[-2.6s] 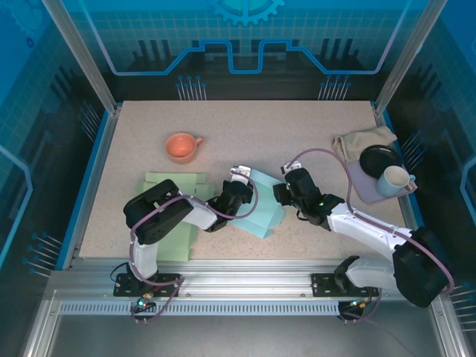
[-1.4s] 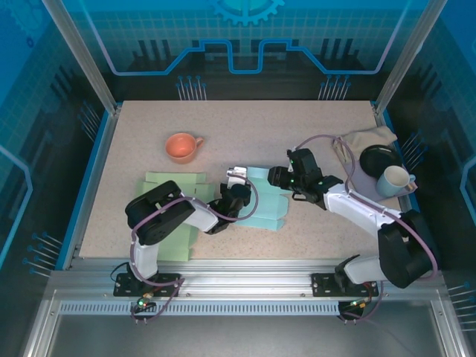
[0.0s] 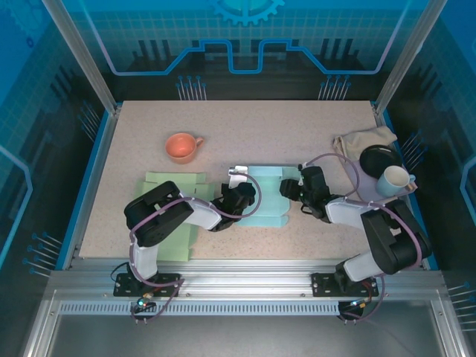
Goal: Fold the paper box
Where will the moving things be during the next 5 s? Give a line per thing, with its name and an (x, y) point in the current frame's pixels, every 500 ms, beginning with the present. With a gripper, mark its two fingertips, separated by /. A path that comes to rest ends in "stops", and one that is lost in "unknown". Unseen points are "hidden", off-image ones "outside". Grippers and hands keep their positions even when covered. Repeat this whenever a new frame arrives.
light blue paper box: (263, 195) (262, 195) (261, 196) (256, 196) (255, 197) (255, 198) (253, 199) (253, 199) (251, 200) stops
robot's right gripper: (284, 184)/(295, 186) (277, 182)/(287, 183) (268, 185)/(278, 184) (295, 184)/(309, 182) (300, 191)/(314, 189) (282, 195)/(294, 191) (276, 196)/(287, 191) (273, 198)/(286, 192) (292, 201)/(306, 199) (282, 201)/(295, 198) (276, 200)/(286, 196)

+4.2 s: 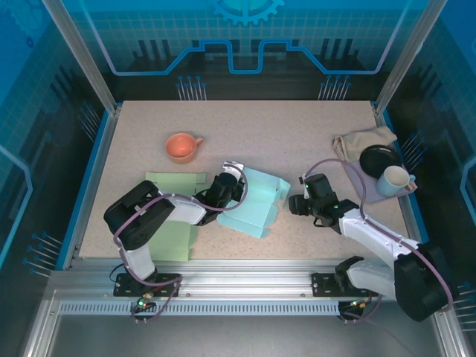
light blue paper box: (251, 200) (251, 200) (247, 200) (244, 201) (247, 202) (251, 202) (254, 200) (260, 200) (261, 201) (256, 204) (254, 203)
robot's left gripper: (236, 176)/(237, 177) (237, 176)/(238, 177) (237, 176)/(238, 177) (236, 176)/(237, 176) (233, 180)/(234, 180) (231, 182)/(233, 182) (231, 182)/(232, 183) (233, 184)/(234, 184) (234, 185)/(235, 185) (231, 185)/(233, 185) (230, 184)/(231, 184)
robot's right gripper: (293, 201)/(308, 199) (276, 200)/(289, 196) (272, 201)/(281, 198) (268, 203)/(276, 199) (266, 200)/(273, 196) (266, 194)/(275, 190) (268, 187)/(274, 185) (277, 183)/(280, 182) (273, 187)/(283, 185) (267, 189)/(280, 184) (269, 196)/(283, 188)

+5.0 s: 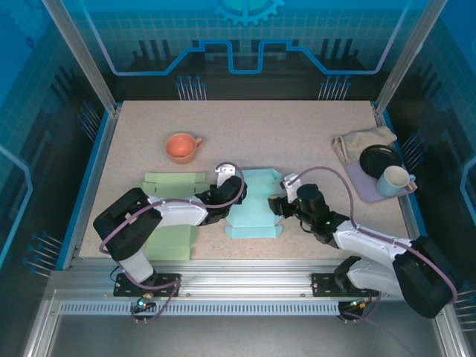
light blue paper box: (254, 203) (251, 203) (248, 203) (246, 202) (242, 204) (238, 207) (238, 208) (244, 205) (249, 201) stops
robot's left gripper: (229, 184)/(231, 184) (227, 183)/(228, 183) (226, 183)/(227, 183) (225, 182)/(226, 183) (217, 183)/(218, 184) (220, 185)/(222, 185) (221, 183)/(223, 184) (223, 185)/(224, 185) (224, 184)/(225, 184) (219, 186)/(221, 186) (219, 186)/(220, 186)
robot's right gripper: (271, 196)/(285, 189) (279, 191)/(292, 187) (263, 193)/(272, 188) (260, 196)/(270, 188) (268, 194)/(281, 186) (259, 205)/(267, 198) (257, 201)/(266, 194) (263, 189)/(268, 186) (271, 179)/(276, 178) (262, 185)/(270, 183) (262, 186)/(268, 184)

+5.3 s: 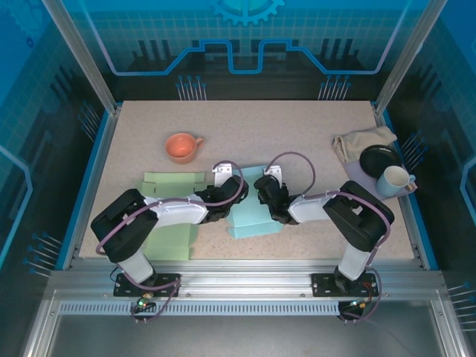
light blue paper box: (252, 202) (248, 201) (249, 198) (250, 196) (239, 201) (236, 200) (237, 197) (237, 196) stops
robot's left gripper: (224, 184)/(225, 184) (221, 183)/(223, 183) (226, 179)/(227, 179) (258, 167)/(259, 168) (250, 191)/(249, 193) (250, 192)/(248, 195) (251, 182)/(247, 190) (250, 177)/(245, 188) (252, 160)/(250, 173) (214, 169)/(228, 181) (196, 198)/(213, 200)
robot's right gripper: (270, 184)/(272, 184) (265, 191)/(278, 189) (282, 186)/(299, 184) (324, 197)/(342, 196) (318, 204)/(335, 201) (319, 204)/(336, 202) (319, 204)/(337, 202) (319, 205)/(336, 202) (318, 205)/(335, 202) (306, 204)/(326, 200) (300, 202)/(319, 197)

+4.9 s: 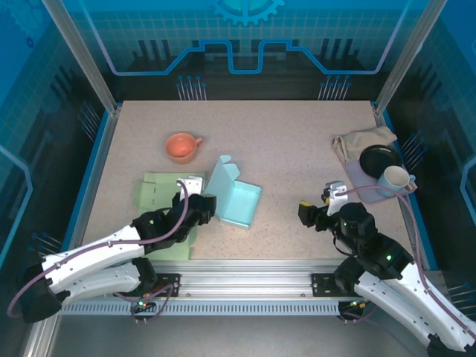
light blue paper box: (233, 195) (237, 196) (252, 200) (254, 202) (255, 204) (256, 206) (255, 206) (249, 205) stops
robot's left gripper: (192, 194)/(210, 196) (213, 194)/(216, 194) (235, 188)/(236, 188) (239, 190)/(239, 191) (238, 189)/(238, 190) (238, 193)/(238, 194) (237, 198)/(237, 199) (231, 174)/(238, 190) (181, 165)/(205, 157) (207, 174)/(227, 158) (224, 183)/(240, 171)
robot's right gripper: (302, 202)/(322, 196) (297, 203)/(316, 197) (278, 195)/(295, 183) (296, 174)/(312, 165) (277, 189)/(287, 176) (273, 197)/(277, 186) (272, 200)/(273, 192) (272, 196)/(272, 196) (271, 193)/(271, 193) (269, 195)/(269, 195) (268, 197)/(268, 197)

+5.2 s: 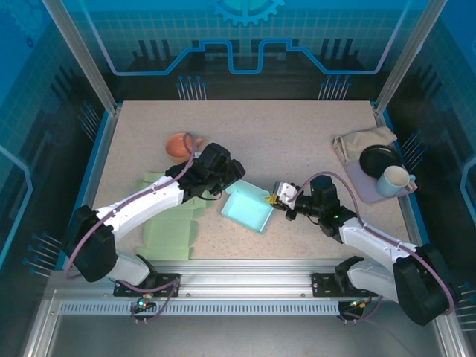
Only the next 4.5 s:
light blue paper box: (248, 204) (247, 207) (250, 205) (251, 209) (251, 211) (252, 208) (253, 205) (255, 204) (256, 204) (259, 205)
robot's left gripper: (226, 183)/(240, 173) (223, 194)/(235, 187) (221, 200)/(232, 192) (222, 204)/(234, 197) (220, 206)/(235, 198) (218, 206)/(232, 199) (218, 203)/(235, 196) (220, 202)/(237, 196) (221, 205)/(245, 197) (228, 210)/(252, 200)
robot's right gripper: (268, 197)/(268, 197) (265, 206)/(267, 201) (272, 204)/(280, 192) (284, 202)/(299, 192) (278, 204)/(301, 205) (272, 203)/(292, 205) (271, 198)/(290, 199) (266, 205)/(282, 207) stops

